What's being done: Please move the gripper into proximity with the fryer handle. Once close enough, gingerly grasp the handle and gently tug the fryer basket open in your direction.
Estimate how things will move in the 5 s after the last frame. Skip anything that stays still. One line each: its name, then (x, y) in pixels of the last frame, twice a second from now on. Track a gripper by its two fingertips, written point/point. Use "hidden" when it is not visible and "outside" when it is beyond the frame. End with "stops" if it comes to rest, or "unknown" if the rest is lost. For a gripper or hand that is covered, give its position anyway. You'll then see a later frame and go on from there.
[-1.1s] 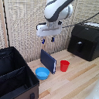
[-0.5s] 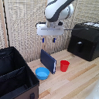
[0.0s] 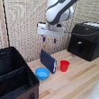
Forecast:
gripper: (54, 42)/(45, 41) (57, 44)/(49, 43) (60, 45)/(53, 43) (65, 43)/(59, 40) (71, 40)/(64, 38) (77, 42)/(71, 40) (82, 45)/(76, 42) (80, 47)/(74, 44) (80, 48)/(75, 46) (80, 48)/(77, 47) (80, 49)/(77, 48)

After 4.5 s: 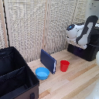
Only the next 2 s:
black air fryer basket: (84, 47) (83, 48) (83, 48) (80, 49) (78, 51)
gripper: (80, 48)/(77, 47) (80, 49)/(77, 48) (78, 49)/(75, 48) (73, 50)/(70, 49) (69, 53)/(66, 51)

